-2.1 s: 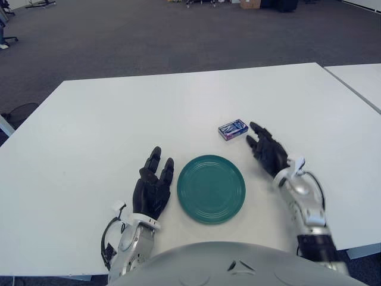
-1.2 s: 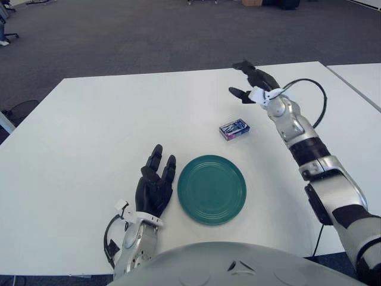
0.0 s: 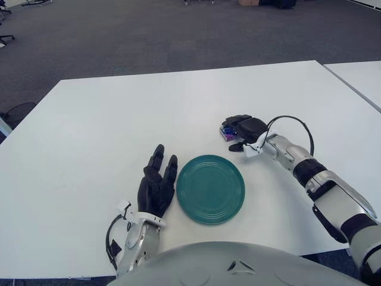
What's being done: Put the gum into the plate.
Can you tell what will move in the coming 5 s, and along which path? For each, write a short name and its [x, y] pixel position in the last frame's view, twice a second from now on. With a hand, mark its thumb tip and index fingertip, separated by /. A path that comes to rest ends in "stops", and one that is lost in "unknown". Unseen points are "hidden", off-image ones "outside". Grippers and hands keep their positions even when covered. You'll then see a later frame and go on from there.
blue and purple gum pack: [234, 130] [237, 132] [239, 133] [242, 133] [246, 131] [255, 127] [254, 126] [245, 122] [229, 105] [211, 134] [208, 178]
left robot hand: [146, 169]/[161, 145] [146, 169]/[161, 146] [146, 169]/[161, 146] [146, 169]/[162, 147] [147, 170]/[162, 147] [146, 170]/[161, 147] [145, 171]/[160, 147] [144, 171]/[157, 146] [148, 172]/[159, 145] [155, 170]/[158, 144] [155, 171]/[157, 145]
right robot hand: [229, 149]/[223, 124] [231, 149]/[224, 125] [233, 149]/[226, 125] [234, 147]/[229, 125] [237, 144]/[234, 123] [243, 140]/[243, 120] [242, 139]/[242, 118] [234, 135]/[232, 114] [220, 121]/[215, 97] [208, 156]/[192, 129] [211, 203]/[183, 173]

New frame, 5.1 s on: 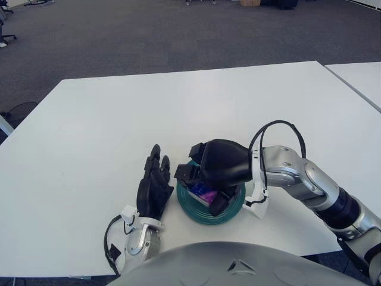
blue and purple gum pack: [208, 187] [211, 191] [208, 196] [209, 195] [213, 192] stops
left robot hand: [154, 172]/[157, 145] [159, 173]/[162, 146] [160, 174]/[161, 148] [158, 176]/[161, 149] [155, 177]/[161, 150] [154, 177]/[160, 149] [157, 177]/[161, 149] [161, 177]/[162, 148] [159, 180]/[156, 152] [156, 184]/[154, 154] [152, 184]/[152, 154]
right robot hand: [212, 212]/[182, 182] [214, 217]/[185, 185] [212, 222]/[183, 191] [215, 220]/[184, 190] [219, 214]/[186, 185] [220, 204]/[188, 175] [224, 176]/[199, 149] [228, 149]/[209, 122] [242, 138]/[242, 122] [267, 141]/[270, 128] [254, 149]/[255, 136]

